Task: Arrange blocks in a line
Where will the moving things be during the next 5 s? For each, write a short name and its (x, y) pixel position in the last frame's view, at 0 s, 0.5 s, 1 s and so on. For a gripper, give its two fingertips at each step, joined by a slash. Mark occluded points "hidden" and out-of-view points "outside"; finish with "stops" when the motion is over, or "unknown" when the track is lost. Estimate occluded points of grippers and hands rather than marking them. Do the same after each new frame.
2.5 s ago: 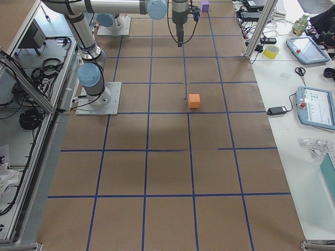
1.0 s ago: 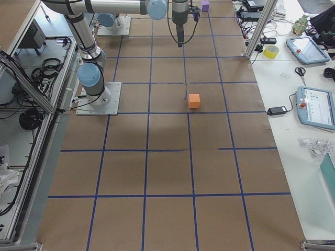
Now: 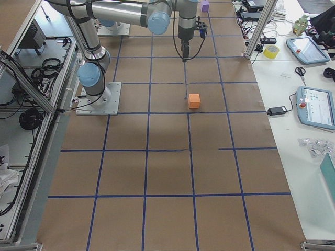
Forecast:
orange block: (194, 101) (194, 101) (194, 101) (194, 101) (197, 93) (200, 86) (203, 77) (206, 64) (209, 51) stops
robot's right gripper: (183, 52)/(184, 62) (188, 71)/(190, 83) (192, 87)/(194, 99) (193, 93)/(194, 105) (192, 96)/(193, 107) (194, 96)/(195, 104) (202, 69)/(203, 75) (205, 52)/(206, 58) (208, 46)/(208, 52) stops

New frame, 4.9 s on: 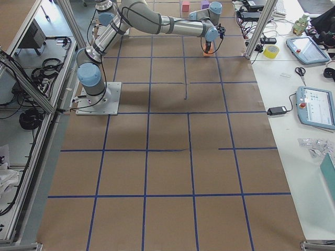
orange block: (208, 50) (207, 50) (207, 50) (207, 50) (207, 50) (207, 50) (207, 50) (207, 50) (207, 43) (206, 26) (201, 10)
robot's left gripper: outside outside outside outside (197, 5)/(198, 10) (203, 26)/(205, 32) (207, 41)/(208, 49) (207, 45)/(209, 53) (208, 46)/(208, 51) (209, 28)/(210, 32) (201, 9)/(203, 13)
robot's right gripper: (206, 48)/(206, 53) (206, 47)/(206, 53) (207, 40)/(207, 48) (209, 31)/(211, 40) (206, 32)/(210, 42) (195, 39)/(198, 49) (187, 42)/(190, 52) (185, 41)/(188, 51) (179, 40)/(182, 50) (176, 40)/(178, 51) (176, 40)/(179, 51)

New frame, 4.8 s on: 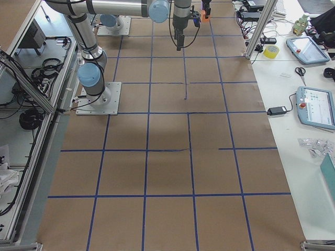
orange block: (205, 16) (197, 2) (197, 2) (197, 4) (196, 5) stops
robot's left gripper: (205, 17)/(207, 20) (196, 2)/(198, 5) outside/(195, 3) (196, 4)/(198, 7) (196, 5)/(197, 8) (196, 6)/(196, 9) (195, 4)/(196, 9) (194, 1)/(195, 6) outside outside outside

